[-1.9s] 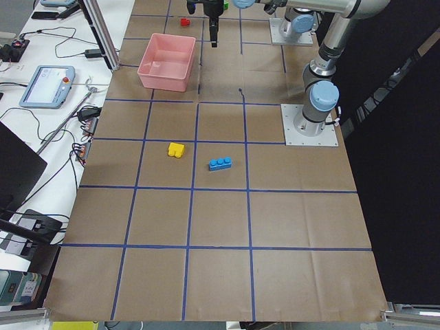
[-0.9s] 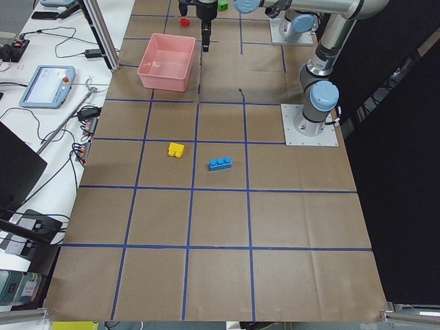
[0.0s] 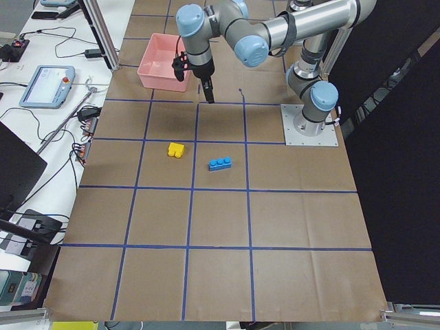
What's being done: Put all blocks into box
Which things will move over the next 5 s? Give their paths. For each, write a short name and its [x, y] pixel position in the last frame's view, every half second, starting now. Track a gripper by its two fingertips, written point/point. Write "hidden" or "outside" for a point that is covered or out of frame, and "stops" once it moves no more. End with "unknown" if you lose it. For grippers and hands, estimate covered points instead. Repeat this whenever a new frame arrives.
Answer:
blue block: [220, 164] [220, 164] [220, 164] [220, 164] [218, 162] [214, 160] [202, 137] [179, 89] [168, 63] [168, 61] [170, 67]
robot's left gripper: [212, 101]/[209, 84] [209, 136]/[208, 118] [217, 156]/[217, 138] [224, 170]/[224, 153] [224, 174]/[224, 160] [221, 170]/[221, 164] [203, 145]/[205, 139] [180, 93]/[182, 88] [169, 62]/[172, 57] [168, 63]/[173, 54] [162, 92]/[167, 79]
robot's right gripper: outside outside outside outside [222, 1]/outside [225, 8]/[217, 3] [228, 9]/[220, 5] [228, 10]/[220, 6] [227, 10]/[221, 7] [227, 9]/[221, 7] [225, 5]/[220, 2]

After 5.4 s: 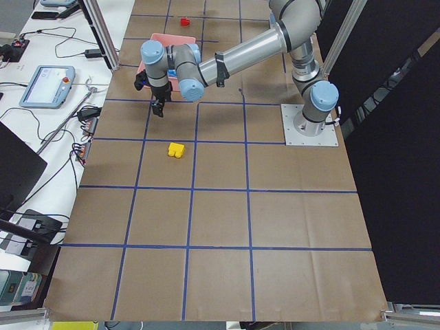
yellow block: [176, 150] [176, 150] [176, 150] [175, 148] [174, 145] [170, 124] [162, 84] hidden hidden hidden hidden
green block: hidden hidden [188, 5] [183, 21] [177, 38] [174, 51] [173, 59] stops
robot's left gripper: [162, 120]/[170, 106] [167, 147]/[176, 132] [173, 157]/[182, 143] [176, 157]/[182, 147] [177, 148]/[177, 147] [174, 135]/[175, 133] [166, 95]/[166, 94] [169, 65]/[169, 63] [170, 65]/[170, 56] [175, 62]/[174, 48] [192, 55]/[193, 41]
robot's right gripper: outside outside [190, 6]/[188, 1] [179, 34]/[179, 28] [175, 52]/[176, 46] [173, 50]/[176, 41] [172, 31]/[174, 23] [176, 20]/[176, 13] [185, 23]/[185, 16] [190, 28]/[190, 21] [190, 28]/[190, 23]

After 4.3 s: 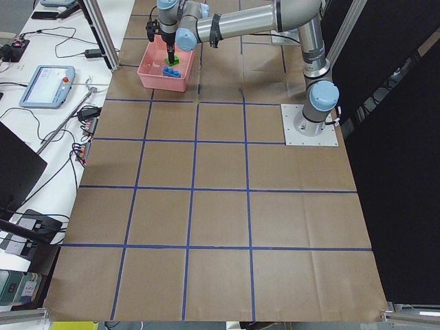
red block: hidden hidden [184, 21] [178, 11] [172, 10] [170, 23] [168, 36] [169, 46] [175, 52] [188, 54] [188, 54]
robot's left gripper: [172, 64]/[171, 49] [187, 57]/[187, 43] [198, 49]/[200, 36] [209, 52]/[208, 38] [213, 53]/[212, 39] stops
robot's right gripper: [189, 27]/[189, 20] [190, 28]/[190, 21] [188, 25]/[188, 23] [180, 12]/[180, 9] [175, 17]/[176, 13] [176, 45]/[178, 42] [173, 54]/[177, 47] [172, 43]/[177, 34] [176, 41]/[180, 32] [179, 38]/[181, 28] [187, 9]/[188, 0]

